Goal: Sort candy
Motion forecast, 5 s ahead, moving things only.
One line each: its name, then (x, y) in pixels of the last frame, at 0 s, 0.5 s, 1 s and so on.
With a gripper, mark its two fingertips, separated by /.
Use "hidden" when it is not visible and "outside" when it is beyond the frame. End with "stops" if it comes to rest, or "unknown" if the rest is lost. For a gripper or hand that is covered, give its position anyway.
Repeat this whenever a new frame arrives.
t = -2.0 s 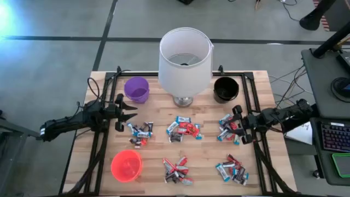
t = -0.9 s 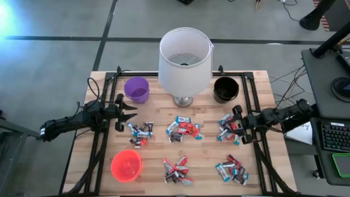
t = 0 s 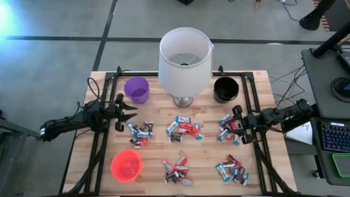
robot's left gripper: (138, 109)/(137, 114) (138, 109)/(137, 114) (138, 109)/(137, 114) (138, 109)/(137, 114) (137, 109)/(138, 113) (138, 109)/(138, 113) (137, 108)/(137, 112) (137, 107)/(137, 111) (137, 102)/(137, 105) (138, 106)/(138, 109) (134, 95)/(134, 97)
robot's right gripper: (224, 133)/(222, 127) (224, 133)/(222, 126) (223, 131)/(221, 124) (223, 130)/(221, 123) (222, 123)/(221, 117) (221, 116)/(222, 111) (222, 111)/(223, 107) stops

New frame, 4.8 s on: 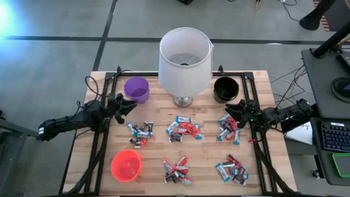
robot's left gripper: (137, 101)/(137, 104) (132, 92)/(132, 94) (127, 86)/(128, 88) (132, 84)/(134, 87) (130, 77)/(132, 81) (130, 80)/(131, 85) (126, 77)/(127, 81) (128, 81)/(129, 85) (123, 85)/(125, 90) (120, 91)/(121, 97) (120, 93)/(121, 99)
robot's right gripper: (222, 111)/(223, 107) (222, 110)/(223, 106) (224, 108)/(224, 104) (220, 106)/(222, 101) (221, 101)/(224, 96) (223, 96)/(226, 91) (220, 103)/(222, 97) (217, 120)/(217, 112) (205, 120)/(207, 114) (196, 122)/(199, 117) (199, 129)/(202, 124)

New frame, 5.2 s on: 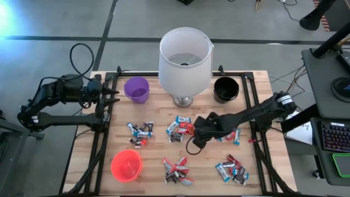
red candy bar: (191, 128) hidden hidden hidden hidden hidden hidden (181, 121) (177, 118) (173, 115) (172, 115)
red candy bar: (194, 131) hidden hidden hidden (194, 133) (193, 132) (187, 129) (181, 125) (176, 122) (173, 120) (172, 120)
robot's left gripper: (120, 93)/(121, 99) (120, 95)/(121, 101) (120, 96)/(120, 102) (120, 96)/(120, 102) (119, 96)/(120, 102) (119, 96)/(120, 102) (120, 96)/(120, 102) (128, 93)/(129, 100) (139, 100)/(140, 107) (148, 108)/(147, 115) (159, 113)/(158, 119)
robot's right gripper: (198, 133)/(201, 128) (192, 132)/(195, 127) (191, 130)/(194, 125) (192, 132)/(194, 128) (193, 130)/(193, 130) (193, 131)/(193, 131) (191, 128)/(191, 128) (182, 123)/(182, 123) (177, 119)/(177, 119) (172, 116)/(172, 116) (172, 116)/(172, 116)

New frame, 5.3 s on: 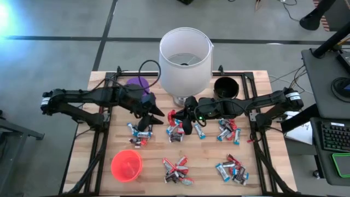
red candy bar: (171, 115) (172, 115) (172, 114) (172, 114) (172, 115) (169, 116) (161, 117) (148, 119) (135, 121) (128, 114) (128, 93)
red candy bar: (171, 120) (171, 120) (170, 118) (168, 118) (166, 119) (164, 120) (156, 122) (143, 123) (131, 125) (124, 117) (126, 96)
robot's left gripper: (165, 116)/(164, 123) (169, 116)/(169, 123) (171, 113)/(171, 119) (173, 117)/(173, 118) (172, 118)/(172, 118) (170, 120)/(170, 120) (162, 117)/(162, 117) (143, 100)/(143, 100) (132, 114)/(132, 114) (129, 124)/(129, 125) (130, 93)/(130, 94)
robot's right gripper: (172, 116)/(172, 116) (172, 116)/(172, 116) (172, 116)/(172, 116) (172, 117)/(172, 117) (171, 117)/(171, 117) (171, 120)/(171, 117) (173, 121)/(173, 118) (182, 130)/(182, 127) (186, 132)/(186, 129) (186, 131)/(187, 128) (186, 128)/(187, 125)

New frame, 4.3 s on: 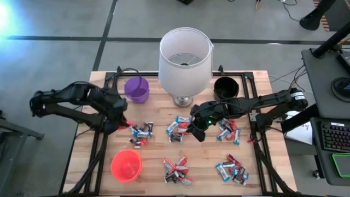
red candy bar: (127, 123) (128, 102) (129, 81) (135, 86) (142, 91) stops
red candy bar: (123, 126) (125, 105) (127, 83) (134, 88) (141, 92) stops
robot's left gripper: (128, 126)/(128, 126) (131, 103)/(131, 103) (130, 82)/(130, 83) (136, 83)/(136, 84) (134, 83)/(135, 86) (131, 89)/(132, 92) (129, 90)/(129, 93) stops
robot's right gripper: (186, 132)/(187, 129) (186, 130)/(187, 128) (185, 128)/(187, 125) (186, 127)/(187, 125) (186, 127)/(187, 125) (195, 129)/(197, 126) (197, 130)/(199, 128) (198, 133)/(200, 131) (199, 134)/(202, 132) (204, 133)/(204, 132) (206, 128)/(206, 128)

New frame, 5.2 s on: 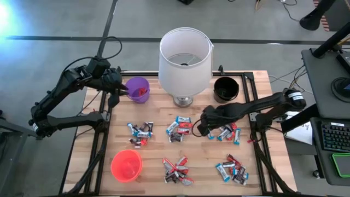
robot's right gripper: (207, 125)/(207, 125) (206, 129)/(207, 129) (208, 131)/(212, 128) (207, 132)/(211, 129) (208, 133)/(211, 131) (208, 133)/(208, 133) (212, 116)/(212, 116) (221, 91)/(221, 91) (227, 84)/(227, 84) (225, 84)/(227, 83) (225, 83)/(228, 81)

